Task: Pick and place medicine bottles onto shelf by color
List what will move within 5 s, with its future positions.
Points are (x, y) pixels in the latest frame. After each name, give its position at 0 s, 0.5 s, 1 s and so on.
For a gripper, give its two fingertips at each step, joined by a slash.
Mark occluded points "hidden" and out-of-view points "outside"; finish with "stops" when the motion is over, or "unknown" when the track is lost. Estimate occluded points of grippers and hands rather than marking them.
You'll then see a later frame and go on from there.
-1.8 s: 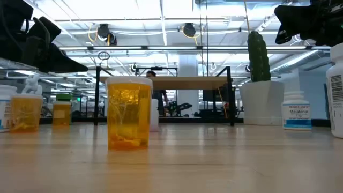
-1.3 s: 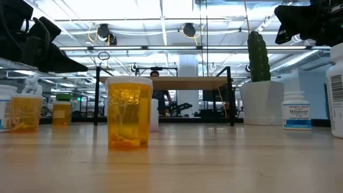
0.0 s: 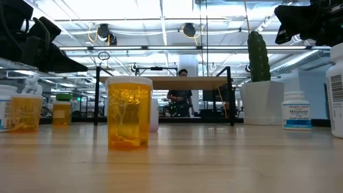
robot's left gripper: (88, 71)/(87, 70) (88, 70)/(87, 71) (88, 70)/(88, 70) (93, 40)/(92, 39) (95, 44)/(95, 43) (104, 45)/(105, 41) (113, 47)/(115, 45) (116, 41)/(117, 40) (113, 48)/(113, 44) stops
robot's right gripper: (275, 16)/(274, 17) (275, 16)/(274, 17) (272, 16)/(270, 17) (267, 19)/(266, 21) (255, 43)/(255, 43) (247, 61)/(246, 66) (234, 59)/(235, 63) (232, 44)/(232, 50) (265, 45)/(262, 53) (290, 69)/(285, 75) (297, 94)/(292, 95)

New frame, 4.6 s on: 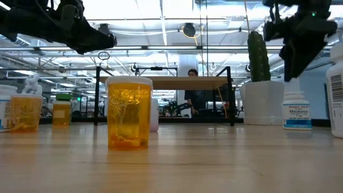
white melatonin bottle with blue label: (296, 110) (296, 110) (296, 110) (296, 110) (295, 110) (243, 45) (202, 47) (203, 57) (205, 68) (205, 72) (205, 72)
robot's left gripper: (115, 45)/(115, 42) (115, 46)/(115, 43) (114, 48)/(115, 45) (114, 48)/(115, 45) (114, 48)/(115, 45) (114, 48)/(115, 45) (114, 48)/(115, 45) (115, 46)/(116, 44) (115, 44)/(117, 42) (115, 45)/(117, 42) (114, 53)/(115, 50)
robot's right gripper: (294, 78)/(288, 81) (294, 94)/(290, 95) (294, 95)/(290, 95) (295, 101)/(291, 101) (293, 99)/(290, 100) (242, 34)/(239, 40) (202, 42)/(200, 42) (206, 62)/(205, 62) (205, 67)/(203, 67) (202, 65)/(201, 64) (207, 46)/(207, 48)

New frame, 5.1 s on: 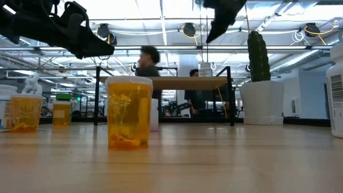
large white bottle with magenta label: (339, 91) (339, 91) (339, 91) (337, 91) (307, 67) (237, 35) (203, 48) (207, 58) (207, 61) (205, 62) (204, 63)
robot's left gripper: (114, 52)/(115, 49) (129, 36)/(128, 32) (160, 50)/(161, 51) (162, 51)/(163, 53) (162, 51)/(163, 53) (159, 54)/(161, 56) (156, 56)/(158, 59) (156, 58)/(158, 61) (155, 59)/(157, 61) (154, 59)/(157, 61) (152, 63)/(155, 66)
robot's right gripper: (207, 38)/(206, 41) (267, 31)/(261, 40) outside/(324, 27) outside outside/(329, 59) (231, 14)/(232, 26) (205, 36)/(208, 40) (209, 48)/(213, 51) (211, 49)/(214, 52) (209, 50)/(213, 51) (223, 35)/(228, 38)

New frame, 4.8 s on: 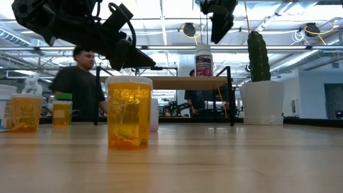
white melatonin bottle with blue label: hidden hidden hidden hidden hidden hidden hidden hidden (219, 43) (207, 63) (207, 64)
robot's left gripper: (153, 61)/(155, 64) (154, 64)/(156, 66) (156, 60)/(158, 61) (158, 35)/(152, 30) (159, 51)/(156, 50) (158, 60)/(157, 59) (158, 60)/(157, 58) (162, 48)/(162, 44) (161, 46)/(161, 41) (160, 50)/(159, 46) (160, 50)/(160, 46)
robot's right gripper: (213, 41)/(217, 43) (235, 45)/(238, 47) (228, 57)/(228, 63) outside/(259, 7) outside outside outside (314, 27)/(291, 38) (209, 27)/(206, 29) (210, 57)/(207, 58) (209, 56)/(205, 57)

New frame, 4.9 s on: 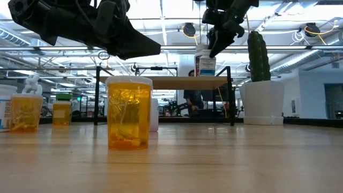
small translucent bottle with pink contents: (151, 115) (151, 115) (151, 115) (151, 115) (151, 115) (151, 115) (151, 115) (151, 114) (154, 110) (157, 105) (162, 106)
robot's left gripper: (160, 50)/(160, 46) (159, 51)/(159, 47) (155, 62)/(156, 61) (152, 67)/(153, 67) (160, 66)/(163, 60) (157, 65)/(159, 58) (155, 68)/(157, 62) (151, 85)/(147, 83) (155, 105)/(153, 108) (155, 105)/(153, 108) (175, 80)/(177, 78)
robot's right gripper: (210, 57)/(207, 57) (212, 58)/(208, 58) (223, 42)/(221, 46) (225, 49)/(220, 57) (228, 44)/(218, 51) (211, 35)/(204, 38) (201, 54)/(192, 61) (202, 63)/(193, 70) (203, 68)/(194, 74) (201, 73)/(194, 79) (204, 97)/(199, 100)

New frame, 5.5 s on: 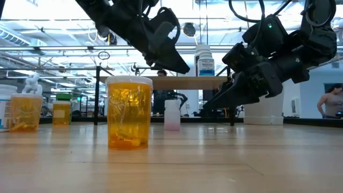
small translucent bottle with pink contents: (172, 115) (172, 115) (172, 115) (173, 115) (174, 103) (175, 71) (176, 50) (181, 67) (181, 71) stops
robot's left gripper: (186, 72)/(189, 70) (172, 90)/(174, 91) (173, 116)/(175, 122) (175, 113)/(175, 114) (177, 108)/(178, 109) (176, 71)/(178, 69) (179, 43)/(182, 41) (183, 68)/(187, 66) (183, 71)/(186, 70) (180, 62)/(186, 62) (162, 48)/(166, 48)
robot's right gripper: (210, 108)/(204, 110) (208, 105)/(203, 108) (206, 101)/(201, 105) (207, 103)/(202, 107) (207, 103)/(202, 107) (208, 105)/(204, 109) (207, 103)/(203, 107) (207, 104)/(202, 107) (207, 104)/(202, 107) (208, 104)/(202, 107) (207, 93)/(199, 96)

